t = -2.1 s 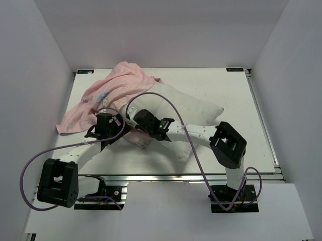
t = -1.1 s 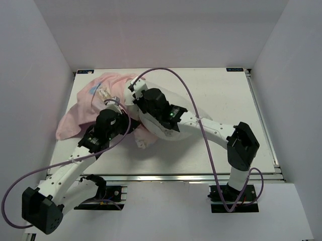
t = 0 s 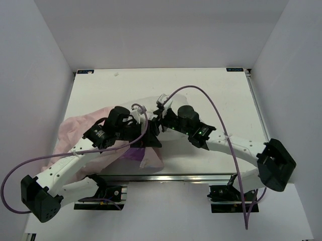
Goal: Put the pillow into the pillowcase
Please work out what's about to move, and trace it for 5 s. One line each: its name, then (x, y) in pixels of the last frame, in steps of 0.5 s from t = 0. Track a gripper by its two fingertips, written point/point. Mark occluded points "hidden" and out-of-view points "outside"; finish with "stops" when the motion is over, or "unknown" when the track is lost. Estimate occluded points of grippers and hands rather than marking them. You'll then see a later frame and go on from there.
white pillow: (135, 132) (147, 137) (147, 137) (147, 137) (151, 135) (162, 125) (164, 117) (162, 117) (159, 118) (162, 116) (165, 114)
pink pillowcase: (98, 144) (102, 154) (101, 155) (101, 154) (104, 149) (114, 124) (117, 122) (115, 122) (114, 121) (118, 113) (122, 105)
robot's left gripper: (150, 146)/(162, 146) (153, 115)/(166, 117) (127, 119)/(142, 115) (124, 133)/(129, 132) (142, 117)/(142, 117) (170, 103)/(170, 103) (167, 95)/(167, 95) (154, 122)/(165, 124) (124, 129)/(141, 123) (118, 128)/(133, 121) (123, 104)/(138, 101)
robot's right gripper: (144, 124)/(152, 113) (152, 112)/(164, 100) (171, 106)/(185, 101) (175, 110)/(190, 107) (186, 118)/(186, 118) (196, 117)/(196, 117) (184, 101)/(184, 101) (178, 115)/(192, 112) (172, 105)/(188, 99) (169, 102)/(183, 98) (167, 106)/(180, 100)

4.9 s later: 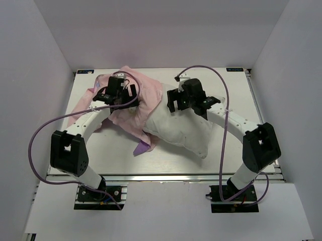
white pillow: (165, 114) (164, 114) (164, 113) (163, 112) (158, 108) (157, 106) (146, 111) (144, 117) (142, 123) stops
pink pillowcase: (122, 105) (118, 105) (116, 105) (115, 104) (114, 100) (113, 100) (106, 101) (105, 108) (104, 115) (103, 119) (102, 119)
robot's left gripper: (123, 106)/(138, 103) (117, 123)/(132, 118) (126, 144)/(138, 138) (133, 141)/(145, 137) (130, 136)/(140, 132) (136, 126)/(136, 126) (138, 114)/(138, 114) (144, 126)/(144, 126) (138, 147)/(138, 147) (136, 148)/(136, 148) (135, 147)/(135, 147)
robot's right gripper: (167, 106)/(180, 101) (158, 117)/(168, 103) (159, 136)/(166, 122) (159, 118)/(159, 118) (154, 110)/(154, 110) (148, 102)/(148, 102) (144, 109)/(144, 109) (142, 115)/(142, 115) (133, 121)/(143, 110) (141, 147)/(144, 130) (136, 142)/(139, 126)

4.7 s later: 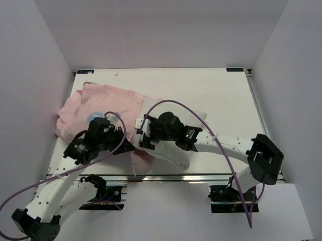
white pillow: (141, 127) (141, 123) (134, 97) (136, 80) (144, 93) (150, 110) (152, 113) (153, 113) stops
pink pillowcase: (103, 119) (102, 118) (100, 89) (107, 86) (112, 105) (114, 123) (115, 125) (115, 125) (115, 125) (115, 125) (119, 121)
robot's left gripper: (135, 148)/(135, 148) (134, 142)/(134, 142) (149, 103)/(149, 103) (151, 110)/(151, 110) (148, 140)/(148, 140) (151, 148)/(158, 144) (140, 101)/(156, 97) (135, 94)/(145, 95) (130, 98)/(142, 99) (137, 96)/(149, 97) (141, 99)/(141, 99)
robot's right gripper: (139, 142)/(141, 125) (134, 127)/(134, 127) (139, 79)/(139, 79) (149, 61)/(149, 61) (155, 68)/(155, 68) (156, 111)/(168, 107) (169, 101)/(185, 97) (189, 91)/(204, 90) (187, 93)/(202, 93) (189, 93)/(204, 94) (192, 103)/(206, 105)

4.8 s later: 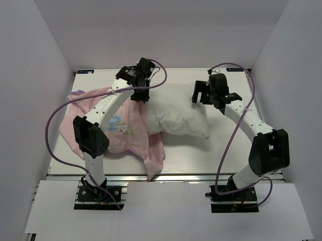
white pillow: (153, 113) (159, 113) (165, 112) (169, 111) (161, 112) (160, 113) (159, 114) (160, 120) (160, 128) (160, 128) (158, 119)
pink pillowcase: (115, 125) (126, 114) (137, 103) (144, 94) (120, 103) (118, 104) (116, 105) (120, 110) (123, 116) (123, 116) (123, 108)
robot's left gripper: (138, 101)/(143, 101) (151, 92)/(151, 92) (182, 87)/(182, 87) (170, 114)/(170, 114) (161, 120)/(161, 120) (151, 124)/(151, 124) (146, 131)/(146, 131) (139, 126)/(154, 125) (139, 93)/(156, 94) (137, 97)/(148, 100) (152, 89)/(152, 89)
robot's right gripper: (193, 98)/(208, 99) (183, 109)/(183, 109) (178, 114)/(178, 114) (176, 132)/(180, 130) (176, 127)/(187, 123) (177, 94)/(192, 86) (165, 104)/(173, 95) (168, 111)/(168, 111) (168, 121)/(168, 121) (168, 122)/(168, 122) (165, 112)/(165, 112)

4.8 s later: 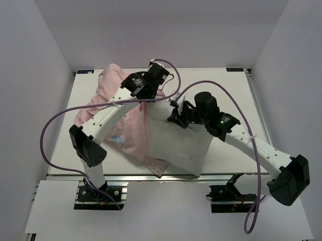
white pillow: (159, 128) (154, 100) (144, 84) (148, 95) (152, 107) (153, 110) (150, 109) (142, 93) (175, 83) (193, 106) (196, 122)
pink pillowcase: (123, 116) (122, 88) (126, 60) (133, 66) (133, 79) (133, 82) (132, 80) (129, 63) (181, 57) (215, 85) (222, 102)
robot's left gripper: (145, 96)/(145, 96) (169, 80)/(169, 80) (176, 85)/(176, 85) (170, 99)/(170, 99) (159, 102)/(159, 102) (156, 100)/(156, 100) (163, 96)/(163, 96) (179, 91)/(179, 91) (184, 95)/(184, 95) (193, 117)/(193, 117) (182, 125)/(197, 132)
robot's right gripper: (167, 118)/(167, 118) (162, 95)/(162, 95) (149, 81)/(149, 81) (159, 99)/(160, 99) (149, 112)/(160, 101) (165, 121)/(178, 112) (168, 110)/(168, 110) (158, 89)/(158, 89) (162, 85)/(162, 85) (186, 115)/(187, 115) (195, 133)/(210, 136)

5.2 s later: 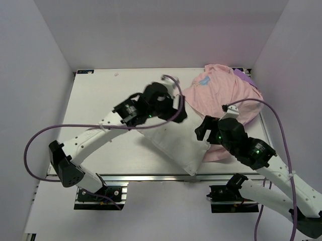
white pillow: (196, 123) (195, 123) (195, 123) (197, 120) (196, 120) (196, 120) (197, 118) (192, 113) (149, 97) (121, 113) (120, 124)
pink pillowcase: (221, 103) (220, 104) (214, 102) (187, 94) (187, 94) (187, 94) (188, 94) (181, 92) (133, 86) (95, 123) (94, 128)
robot's left gripper: (169, 110)/(186, 115) (146, 104)/(160, 102) (155, 127)/(164, 127) (163, 138)/(176, 142) (132, 129)/(147, 127) (138, 127)/(152, 128) (147, 125)/(159, 127) (162, 122)/(162, 122) (155, 111)/(155, 111) (146, 135)/(146, 135) (140, 136)/(152, 136)
robot's right gripper: (196, 130)/(212, 132) (201, 123)/(219, 124) (198, 116)/(215, 117) (199, 102)/(216, 101) (178, 109)/(195, 102) (171, 138)/(186, 129) (185, 130)/(185, 130) (184, 111)/(184, 111) (162, 78)/(162, 78) (149, 90)/(149, 90) (142, 124)/(152, 111)

